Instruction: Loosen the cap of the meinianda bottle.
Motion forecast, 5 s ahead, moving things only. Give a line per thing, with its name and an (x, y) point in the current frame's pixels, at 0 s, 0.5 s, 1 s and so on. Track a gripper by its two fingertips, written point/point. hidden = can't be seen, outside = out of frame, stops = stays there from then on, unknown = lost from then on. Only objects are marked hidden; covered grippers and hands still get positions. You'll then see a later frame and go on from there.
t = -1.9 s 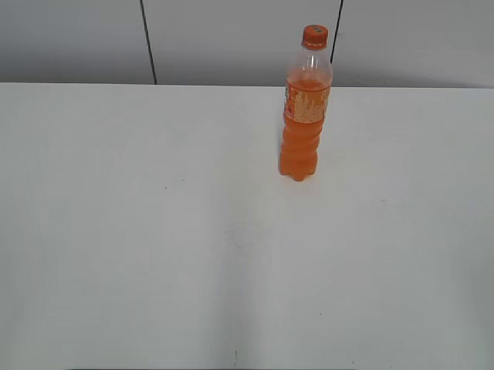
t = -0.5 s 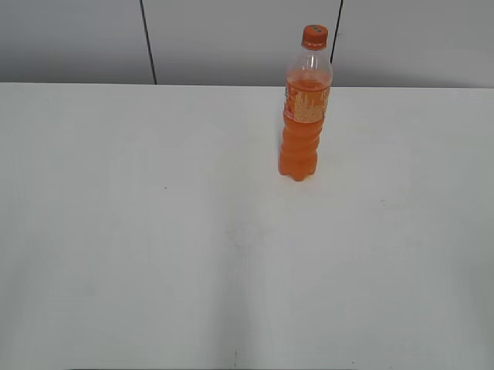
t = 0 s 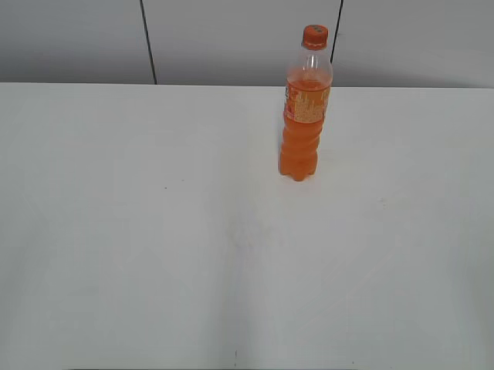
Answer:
robot's left gripper: outside outside outside (43, 10)/(79, 20) (115, 73)/(141, 84) (171, 118)/(189, 134) (239, 109)/(260, 132) (256, 111)/(280, 132) (274, 125)/(297, 146) (297, 126)/(320, 146) (307, 121)/(331, 139)

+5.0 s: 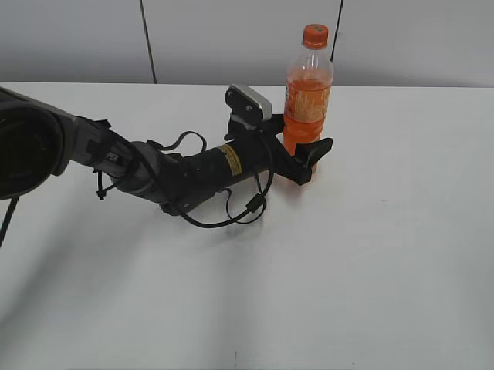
orange soda bottle: (306, 106) (306, 106) (307, 106) (294, 101) (273, 93) (267, 112) (263, 137) (260, 151) stops
robot's left gripper: (307, 121)/(331, 139) (307, 124)/(330, 140) (311, 123)/(328, 135) (317, 114)/(331, 130) (289, 109)/(300, 127) (261, 161)/(271, 182) (267, 167)/(278, 186) (269, 175)/(279, 193) stops

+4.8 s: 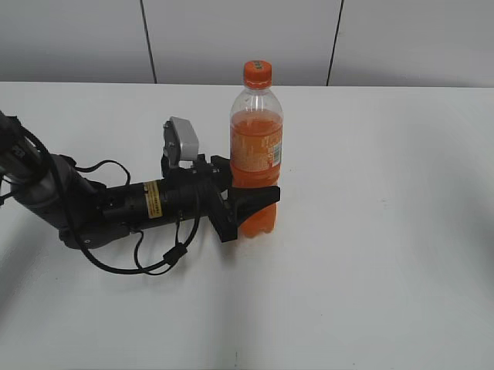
robot's right gripper: outside (469, 63)/outside (343, 15)/(393, 24) (254, 41)/(303, 45) (232, 67)/(278, 68) (240, 81)/(284, 80) (245, 82)/(283, 81) (247, 84)/(270, 82) (250, 86)/(269, 79) (255, 89)/(263, 74) (256, 93)/(253, 74)

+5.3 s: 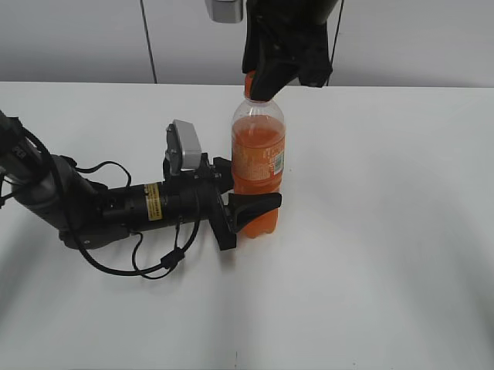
robot's right gripper: (258, 93)/(250, 74) (254, 94)/(245, 69) (245, 63)/(254, 34) (253, 36)/(292, 32) (248, 65)/(289, 60) (245, 84)/(284, 78) (247, 85)/(267, 81) (248, 89)/(260, 77) (253, 92)/(254, 75) (257, 94)/(251, 75) (258, 95)/(249, 75)

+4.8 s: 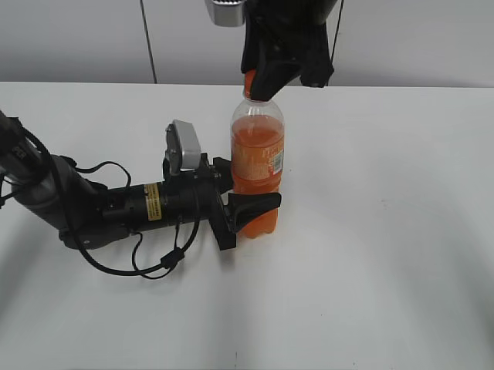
robot's right gripper: (258, 95)/(250, 75) (255, 99)/(244, 70) (245, 96)/(255, 62) (239, 77)/(279, 65) (246, 37)/(295, 32) (240, 78)/(285, 70) (245, 81)/(289, 70) (246, 81)/(289, 70) (246, 90)/(285, 80) (251, 83)/(271, 77) (254, 86)/(266, 74)

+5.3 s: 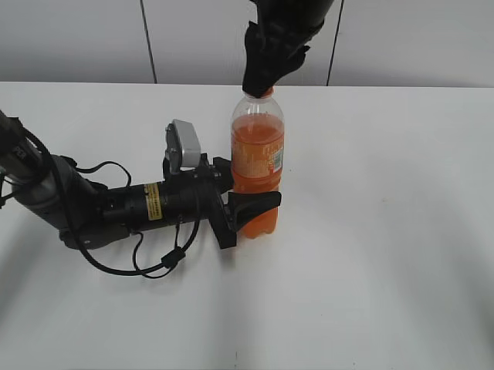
robot's right gripper: (257, 88)/(262, 72) (262, 90)/(257, 70) (265, 90)/(252, 71) (264, 90)/(252, 71) (263, 94)/(253, 53) (241, 57)/(276, 36) (241, 61)/(287, 54) (241, 77)/(285, 69) (241, 81)/(284, 73) (244, 87)/(279, 80) (252, 86)/(270, 80)

